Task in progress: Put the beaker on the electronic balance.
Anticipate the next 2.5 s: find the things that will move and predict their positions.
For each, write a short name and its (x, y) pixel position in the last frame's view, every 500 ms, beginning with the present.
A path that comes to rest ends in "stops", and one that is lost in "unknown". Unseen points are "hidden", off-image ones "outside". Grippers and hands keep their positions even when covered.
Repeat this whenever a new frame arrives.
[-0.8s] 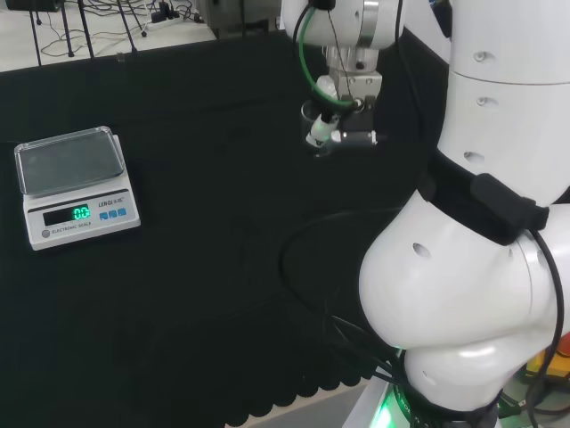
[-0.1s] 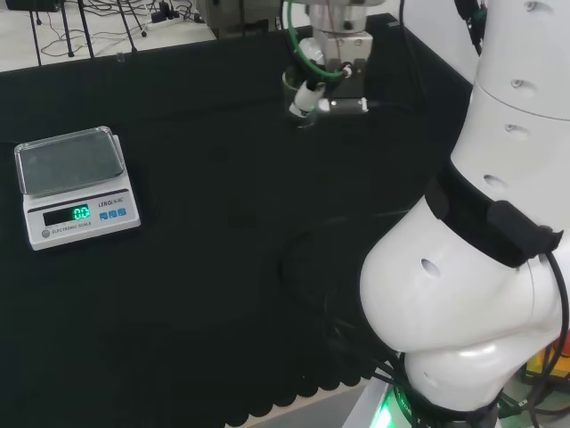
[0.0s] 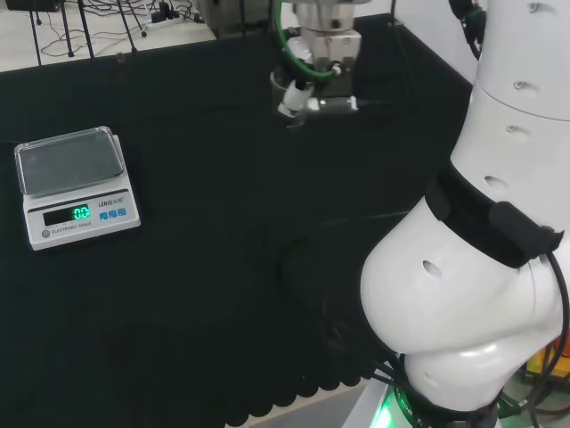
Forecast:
clear glass beaker: (289, 96) (202, 99) (119, 106) (66, 131) (57, 156) (59, 159)
robot's hand: (281, 104) (198, 102) (109, 111) (52, 135) (47, 163) (51, 169)

